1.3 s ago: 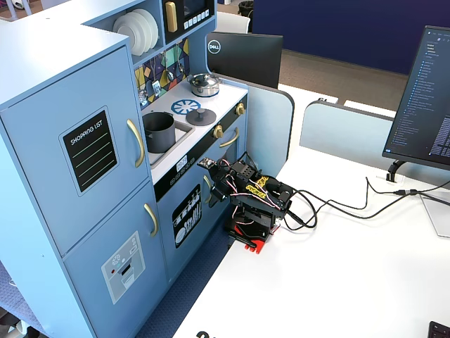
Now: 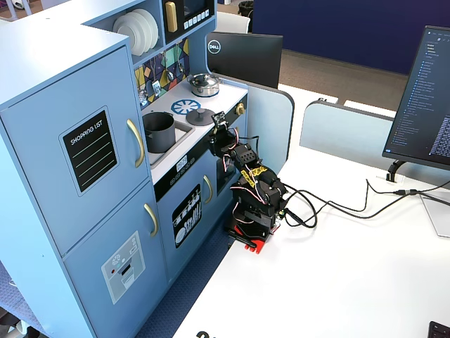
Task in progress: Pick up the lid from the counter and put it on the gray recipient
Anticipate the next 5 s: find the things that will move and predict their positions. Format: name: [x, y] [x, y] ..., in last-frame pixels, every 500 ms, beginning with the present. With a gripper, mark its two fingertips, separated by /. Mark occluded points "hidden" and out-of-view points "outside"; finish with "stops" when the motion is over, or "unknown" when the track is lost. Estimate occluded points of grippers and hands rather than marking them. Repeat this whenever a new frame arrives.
gray lid: [201, 117] [201, 117] [201, 117] [201, 117] [201, 117] [202, 116] [199, 111] [194, 102] [182, 102] [165, 108] [161, 114]
black robot gripper: [210, 146]/[212, 144] [202, 125]/[216, 121] [197, 119]/[213, 114] [193, 115]/[208, 111] [191, 114]/[204, 109] [194, 113]/[203, 110] [194, 106]/[201, 105] [190, 97]/[197, 96] [178, 98]/[184, 95] [160, 104]/[165, 101] [155, 111]/[160, 106]

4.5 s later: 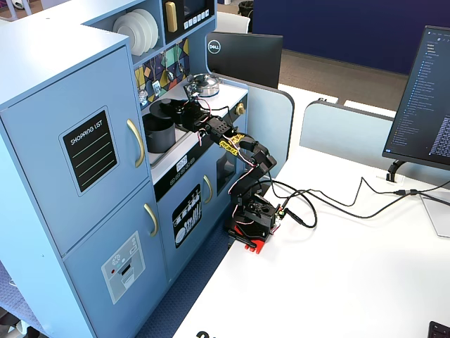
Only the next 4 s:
gray lid: [165, 108] [161, 114] [158, 119] stops
black robot gripper: [160, 104]/[165, 101] [155, 111]/[160, 106] [151, 117]/[156, 112] [157, 127]/[164, 121] [167, 139]/[175, 130] [182, 165]/[188, 157] [202, 200]/[203, 197] [210, 208]/[210, 206] [210, 209]/[210, 207]

